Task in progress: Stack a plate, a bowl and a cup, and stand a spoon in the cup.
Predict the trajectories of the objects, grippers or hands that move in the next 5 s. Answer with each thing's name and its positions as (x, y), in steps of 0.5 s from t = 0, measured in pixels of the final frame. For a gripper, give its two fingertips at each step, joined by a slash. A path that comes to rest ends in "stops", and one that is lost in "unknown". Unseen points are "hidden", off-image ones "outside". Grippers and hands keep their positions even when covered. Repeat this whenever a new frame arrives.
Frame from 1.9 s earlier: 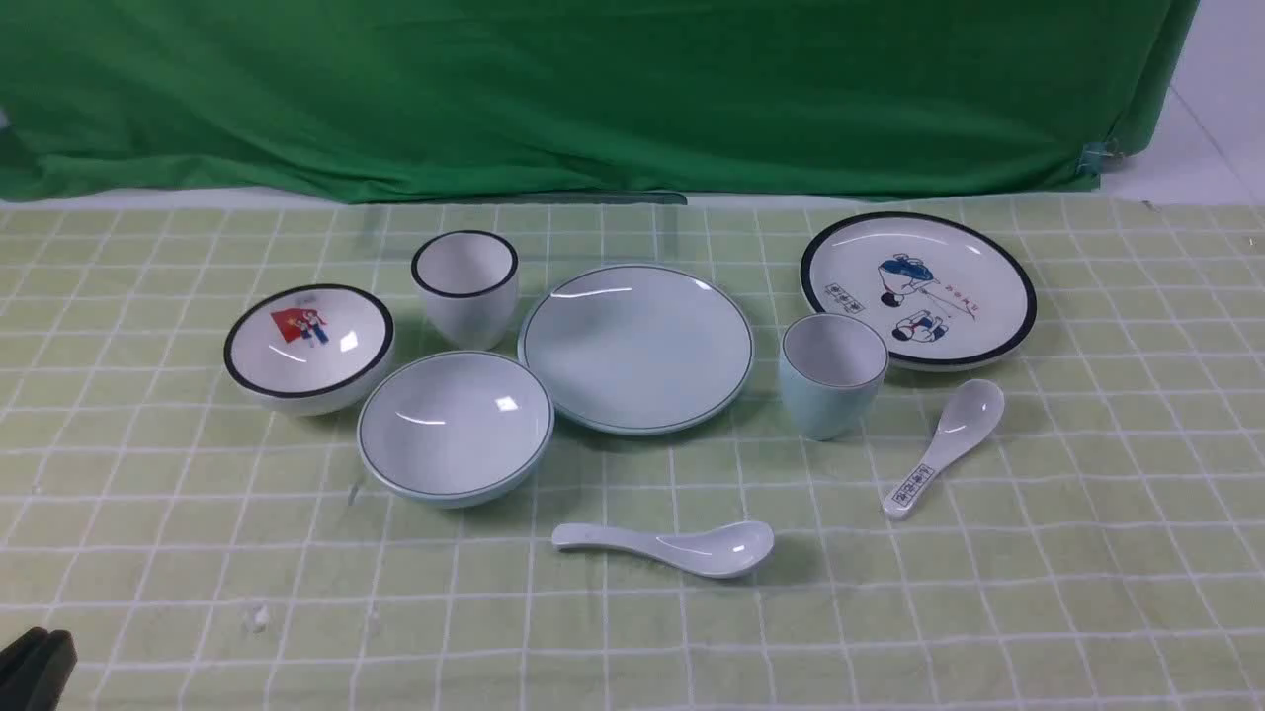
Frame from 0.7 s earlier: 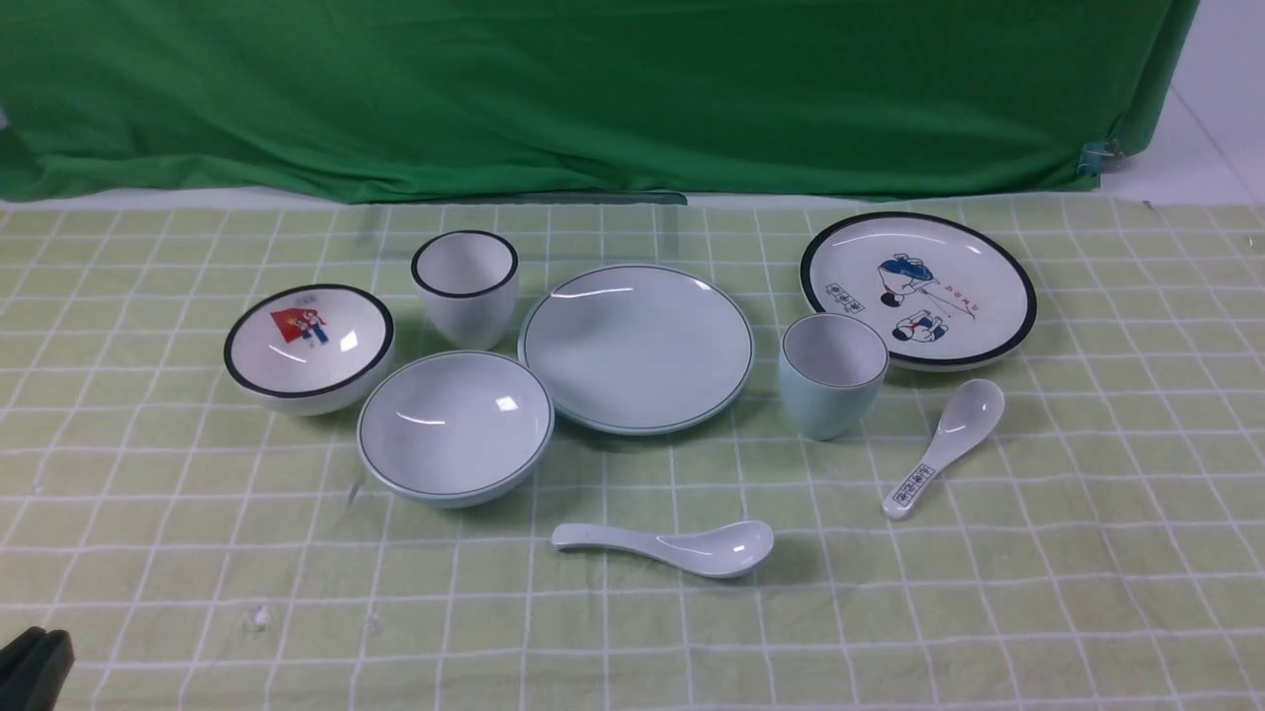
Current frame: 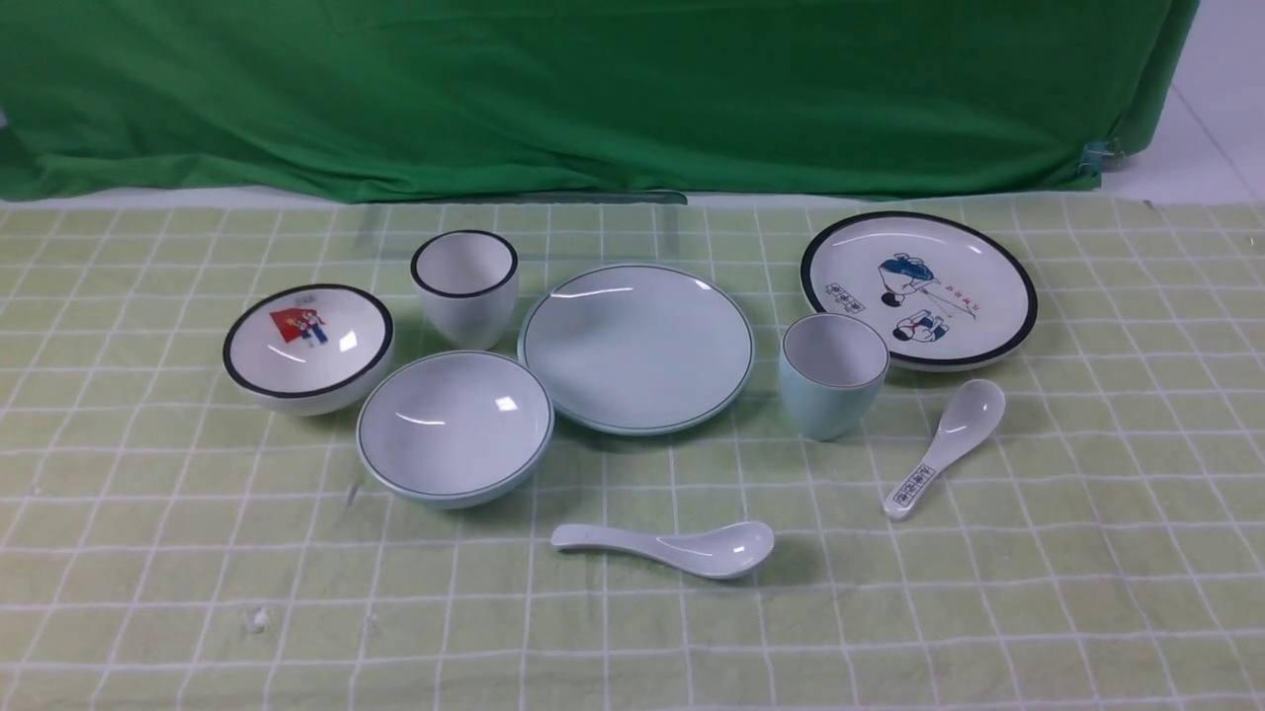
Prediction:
pale blue bowl: (455, 429) (455, 429) (468, 418) (537, 364) (605, 310) (654, 326) (668, 332) stops
pale blue cup: (832, 375) (832, 375) (832, 375) (832, 375) (832, 375) (832, 375) (832, 375) (836, 342) (771, 328) (707, 314) (668, 306)
robot's left gripper: outside outside (301, 377)/(313, 377) (358, 443)/(421, 441) (506, 288)/(512, 288) (573, 295)/(590, 296) (411, 101)/(473, 120) (149, 208)/(161, 212) (191, 522)/(200, 526) (200, 483)/(209, 486) (203, 484)/(213, 488)
robot's right gripper: outside outside (1109, 534)/(1111, 534) (1009, 578)/(1011, 576) (999, 562)/(1003, 559) (969, 492)/(990, 482) (835, 345)/(886, 328) (833, 342)/(843, 337) (680, 313)/(689, 307) (661, 312)/(698, 295) (659, 280)/(697, 255)

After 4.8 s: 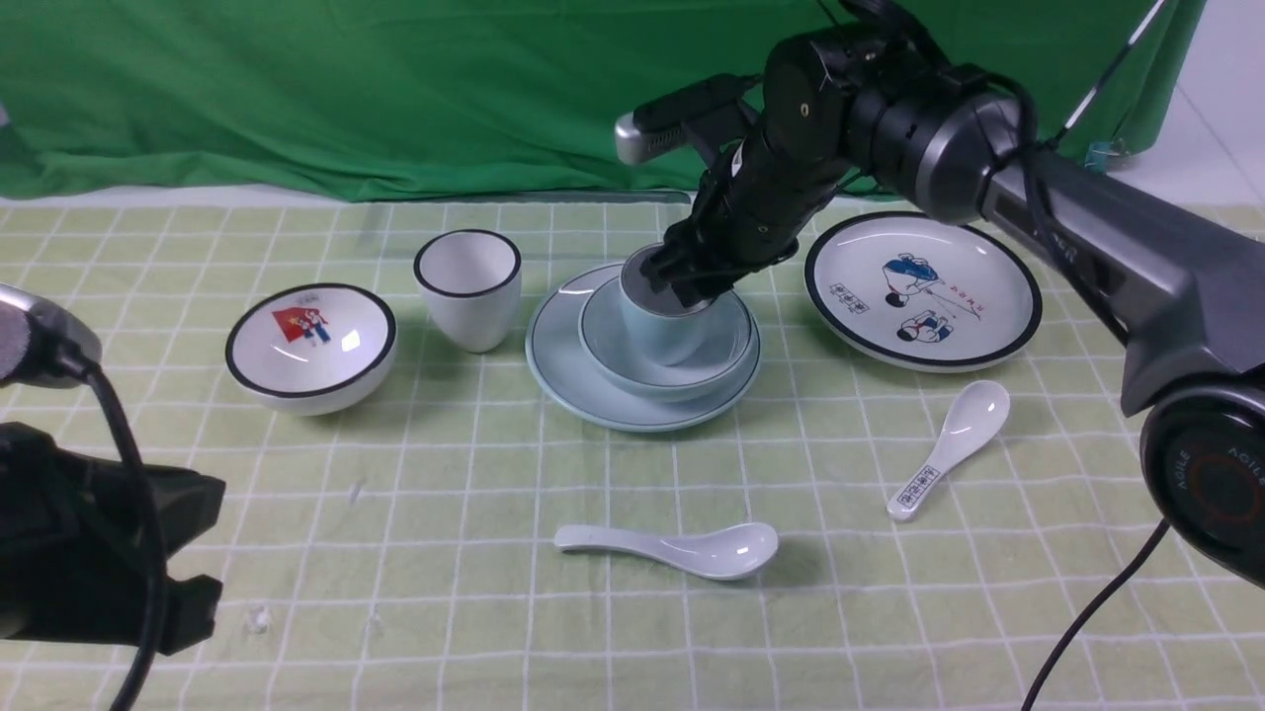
plain pale ceramic spoon: (666, 549) (666, 549) (671, 545) (680, 539) (666, 401) (646, 241) (635, 259) stops
robot's left gripper: (201, 484)/(210, 488) (209, 471)/(221, 476) (212, 467)/(226, 472) (211, 467)/(228, 473) (209, 448)/(229, 455) (209, 444)/(228, 450) (209, 443)/(228, 450) (207, 428)/(227, 435) stops
robot's right gripper: (660, 311)/(699, 293) (629, 308)/(660, 274) (552, 581)/(566, 536) (562, 558)/(569, 535) (558, 105)/(579, 92) (568, 146)/(589, 136) (594, 85)/(619, 68) outside outside (1211, 643)/(1219, 638) (1233, 709)/(1248, 704)

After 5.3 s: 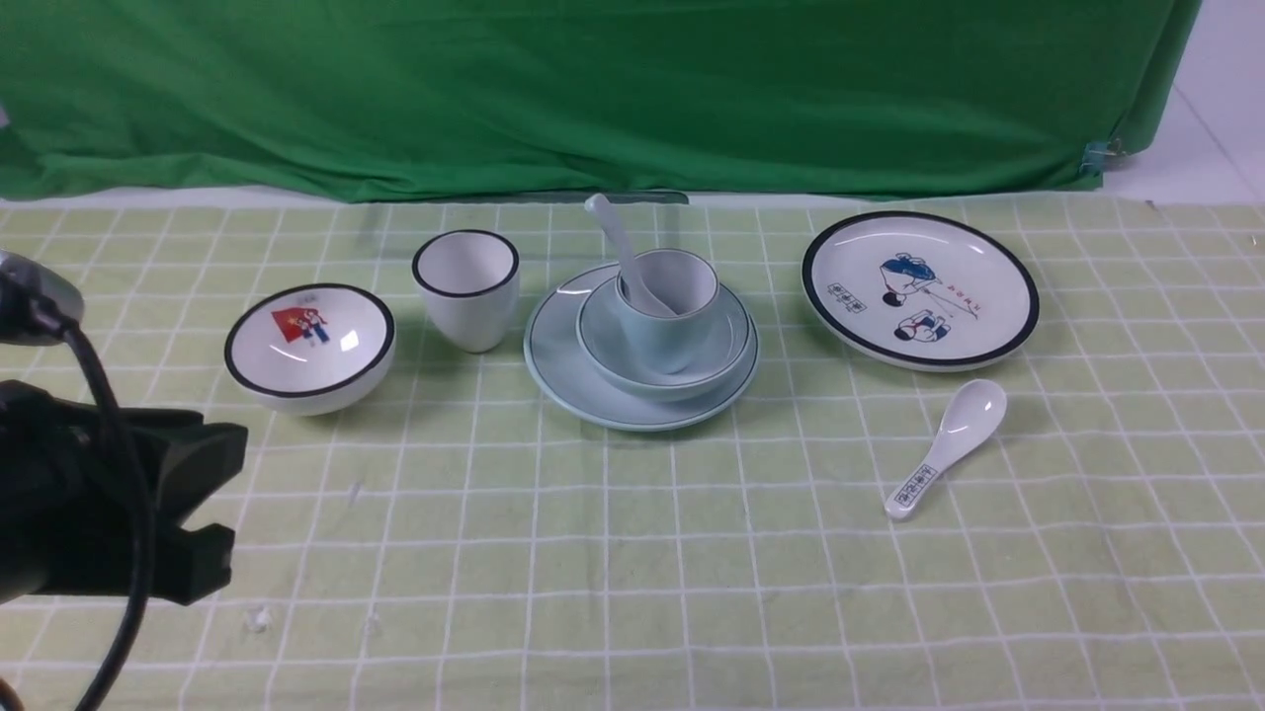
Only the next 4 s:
robot's left gripper: (201, 425)/(232, 435) (199, 420)/(234, 432) (198, 420)/(235, 433) (196, 418)/(235, 431) (29, 499)/(82, 513) (3, 631)/(54, 633) (65, 644)/(66, 644) stops

